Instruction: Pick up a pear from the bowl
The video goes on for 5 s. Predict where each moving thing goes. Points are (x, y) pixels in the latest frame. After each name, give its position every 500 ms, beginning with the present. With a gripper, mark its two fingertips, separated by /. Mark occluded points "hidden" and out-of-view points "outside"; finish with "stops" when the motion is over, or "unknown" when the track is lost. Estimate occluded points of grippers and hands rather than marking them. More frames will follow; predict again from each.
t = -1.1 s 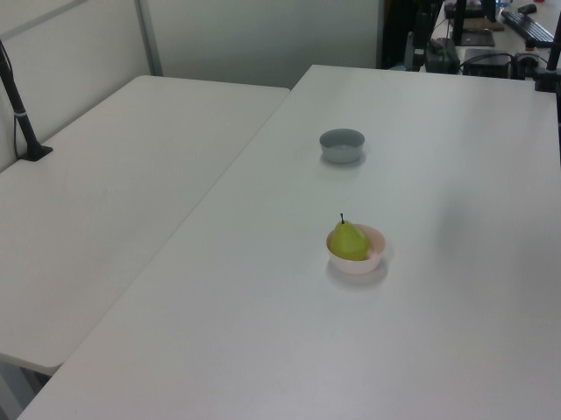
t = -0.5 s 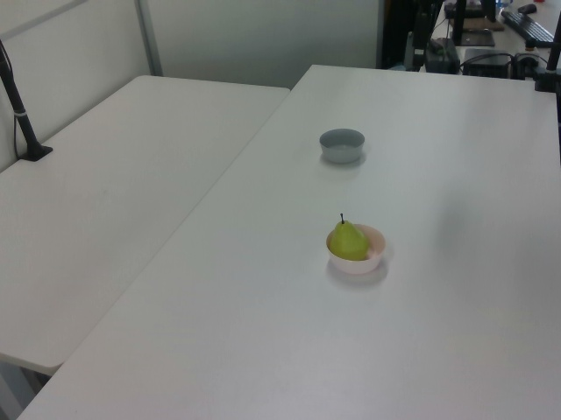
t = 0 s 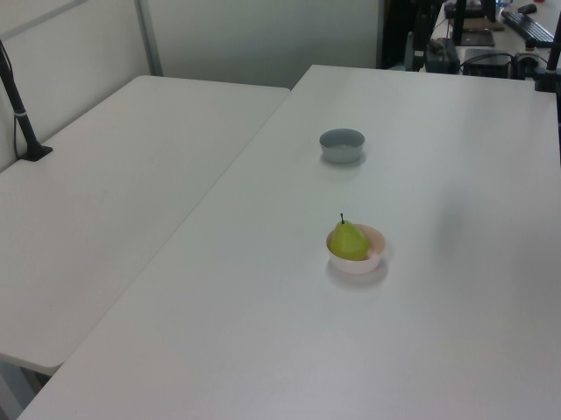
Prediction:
green pear: (349, 241) (349, 241) (349, 241) (349, 241) (349, 241) (349, 241) (348, 241) (347, 237) (351, 199) (365, 142) (388, 108)
gripper: (423, 51)/(418, 67) (396, 85)/(399, 104) (368, 141)/(374, 164) (350, 186)/(357, 212) (347, 212)/(355, 239) (351, 226)/(357, 245) (350, 228)/(355, 243) (351, 226)/(356, 241) (356, 192)/(361, 207) (368, 129)/(370, 142) (394, 94)/(396, 104)

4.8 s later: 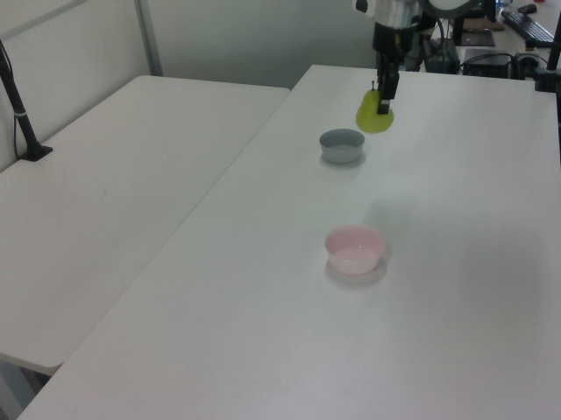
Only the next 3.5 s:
green pear: (374, 113) (398, 109) (397, 141) (398, 154) stops
gripper: (381, 102)/(382, 113) (405, 97)/(407, 107) (403, 132)/(404, 142) (403, 143)/(404, 154) (406, 128)/(407, 146) (423, 61)/(418, 78) (428, 49)/(422, 65) (426, 52)/(419, 68)

